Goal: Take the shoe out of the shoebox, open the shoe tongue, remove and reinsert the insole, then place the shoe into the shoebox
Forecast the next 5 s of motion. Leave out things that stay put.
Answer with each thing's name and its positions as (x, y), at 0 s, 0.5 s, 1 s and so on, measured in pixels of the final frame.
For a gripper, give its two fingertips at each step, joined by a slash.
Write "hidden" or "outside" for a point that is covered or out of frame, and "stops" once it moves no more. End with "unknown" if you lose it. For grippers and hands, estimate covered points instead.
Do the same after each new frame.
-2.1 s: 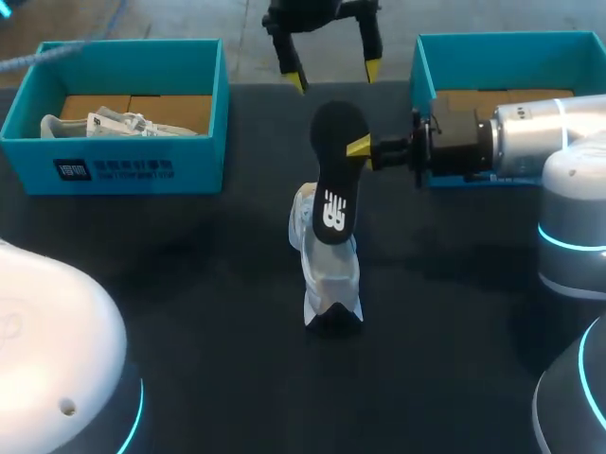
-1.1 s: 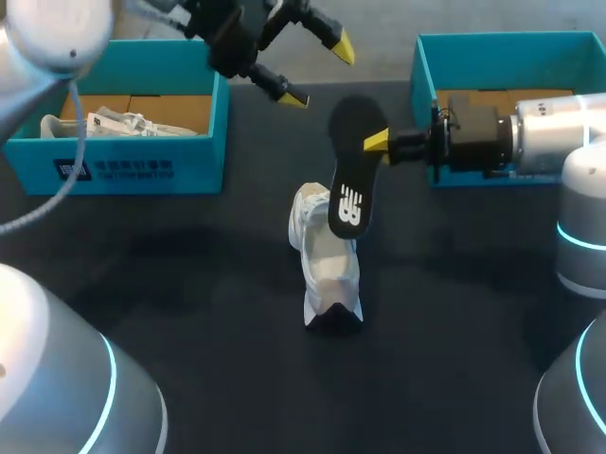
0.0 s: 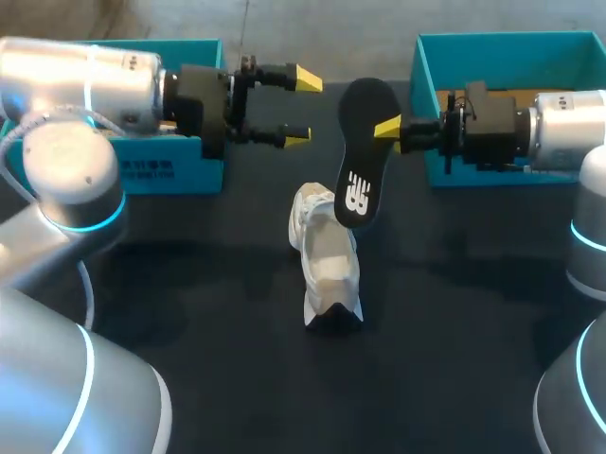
black and blue insole: (365, 151) (359, 151) (352, 151) (351, 150) (350, 154) (346, 160) (346, 163) (346, 163) (346, 163) (344, 165) (336, 171)
robot's left gripper: (320, 88)/(309, 132) (340, 97)/(337, 136) (351, 107)/(350, 128) (356, 119)/(356, 122) (356, 124)/(356, 127) (349, 134)/(350, 137) (348, 135)/(348, 139) (348, 136)/(348, 139) (348, 136)/(348, 139) (348, 136)/(348, 139) (341, 146)/(341, 149)
robot's right gripper: (375, 134)/(375, 136) (369, 134)/(370, 136) (361, 134)/(361, 136) (360, 134)/(360, 136) (361, 127)/(362, 142) (377, 122)/(382, 166) (384, 131)/(391, 173) (384, 131)/(391, 173) (384, 131)/(391, 173) (384, 131)/(391, 173) (383, 142)/(390, 186)

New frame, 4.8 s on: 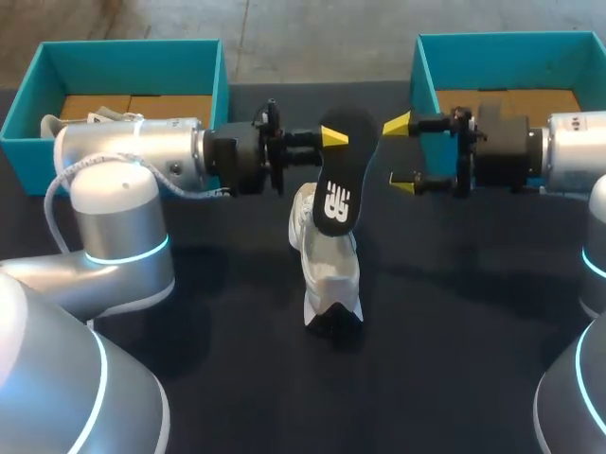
black and blue insole: (343, 169) (327, 174) (311, 179) (308, 180) (307, 178) (305, 192) (302, 210) (301, 221) (300, 224) (298, 230) (299, 233)
robot's left gripper: (348, 142)/(348, 146) (333, 163)/(334, 167) (317, 174)/(317, 178) (316, 175)/(316, 179) (316, 175)/(316, 178) (294, 182)/(294, 186) (296, 211)/(296, 214) (303, 224)/(303, 228) (304, 229)/(304, 232) (302, 233)/(302, 236) (300, 237)/(300, 240)
robot's right gripper: (383, 132)/(390, 175) (384, 162)/(392, 206) (382, 173)/(399, 216) (378, 173)/(398, 217) (376, 178)/(399, 219) (370, 203)/(400, 235) (361, 238)/(394, 266) (357, 248)/(390, 278) (359, 252)/(395, 273) (352, 270)/(388, 271) (347, 273)/(383, 273)

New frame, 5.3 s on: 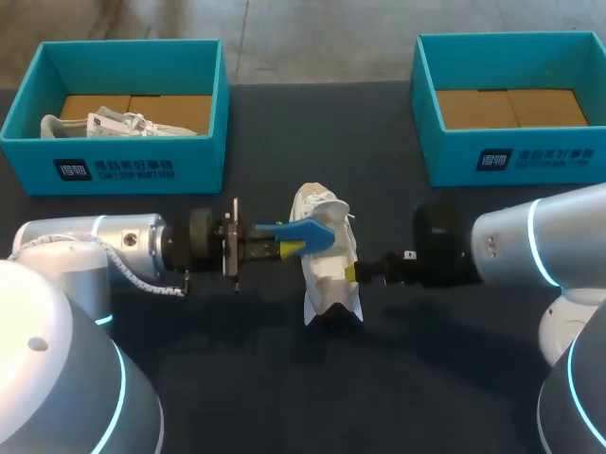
black and blue insole: (300, 235) (304, 236) (306, 236) (308, 236) (312, 239) (319, 241) (321, 243) (321, 246) (320, 251) (321, 255) (324, 256)
robot's left gripper: (304, 237)/(304, 241) (306, 239)/(306, 243) (309, 237)/(309, 241) (310, 239)/(310, 242) (315, 242)/(315, 245) (321, 242)/(321, 245) (322, 245)/(322, 248) (325, 248)/(325, 251) stops
robot's right gripper: (347, 276)/(383, 278) (348, 277)/(383, 279) (349, 275)/(384, 277) (352, 278)/(388, 278) (354, 283)/(389, 277) (358, 284)/(393, 279) (357, 296)/(390, 282) (360, 294)/(391, 277) (366, 294)/(397, 278) (369, 298)/(399, 284) (370, 304)/(400, 291)

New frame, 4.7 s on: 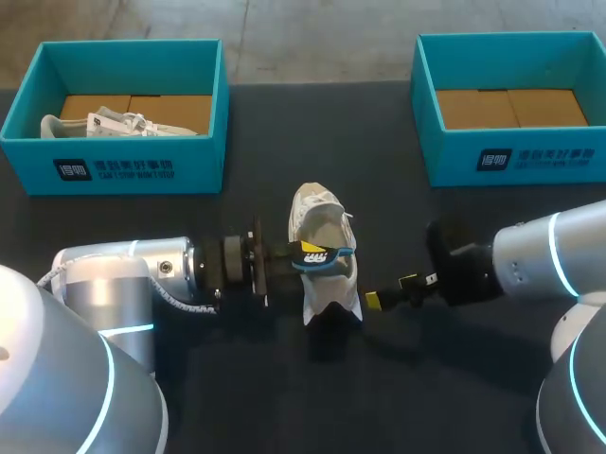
robot's left gripper: (324, 254)/(325, 257) (326, 252)/(326, 254) (326, 234)/(330, 258) (323, 246)/(324, 252) (323, 251)/(323, 254) (322, 252)/(322, 255) (326, 238)/(327, 261) (326, 255)/(326, 258) (326, 254)/(326, 257) stops
robot's right gripper: (370, 300)/(400, 286) (370, 306)/(400, 292) (370, 306)/(400, 292) (370, 305)/(400, 292) (370, 306)/(400, 294) (370, 308)/(400, 296) stops

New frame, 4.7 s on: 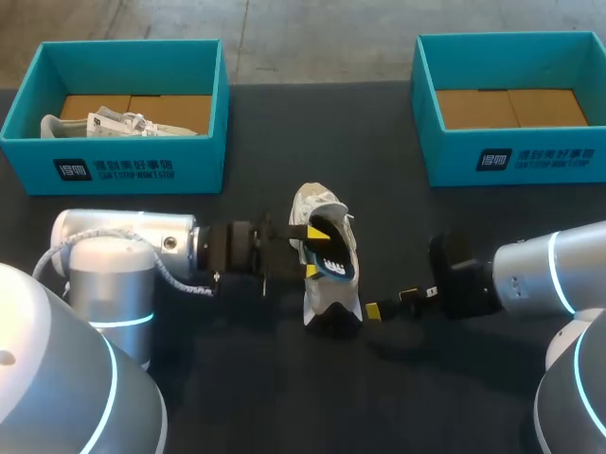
robot's left gripper: (328, 241)/(328, 265) (329, 261)/(328, 263) (326, 260)/(325, 262) (331, 241)/(330, 265) (330, 257)/(330, 262) (322, 260)/(322, 262) (326, 246)/(324, 262) (328, 247)/(325, 267) (323, 263)/(322, 264) (313, 264)/(313, 265) (315, 239)/(308, 273)
robot's right gripper: (370, 312)/(400, 300) (369, 312)/(399, 301) (368, 312)/(398, 301) (367, 310)/(397, 299) (366, 310)/(396, 299) (363, 311)/(393, 301) (363, 312)/(394, 301) (364, 309)/(394, 299) (362, 307)/(392, 297) (356, 302)/(386, 291) (360, 300)/(391, 288)

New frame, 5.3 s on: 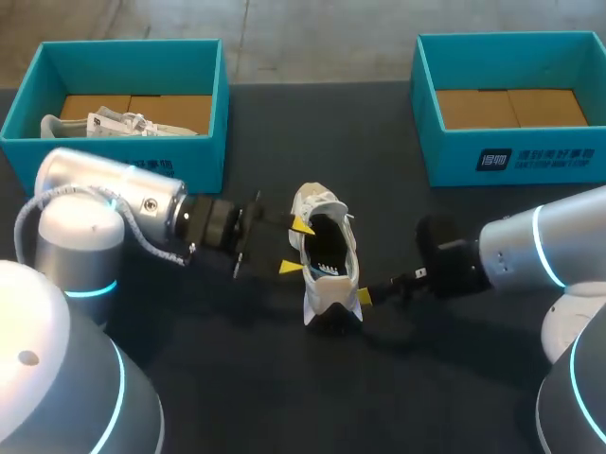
robot's left gripper: (313, 235)/(305, 268) (302, 246)/(301, 246) (306, 243)/(306, 243) (304, 243)/(303, 243) (303, 242)/(302, 242) (309, 237)/(308, 237) (310, 236)/(309, 236) (309, 238)/(308, 238) (316, 247)/(316, 247) (318, 255)/(317, 255) (317, 269)/(316, 269)
robot's right gripper: (361, 297)/(392, 286) (370, 292)/(401, 279) (387, 274)/(417, 261) (406, 254)/(435, 242) (429, 221)/(459, 212) (461, 196)/(495, 190) (471, 196)/(506, 190) stops

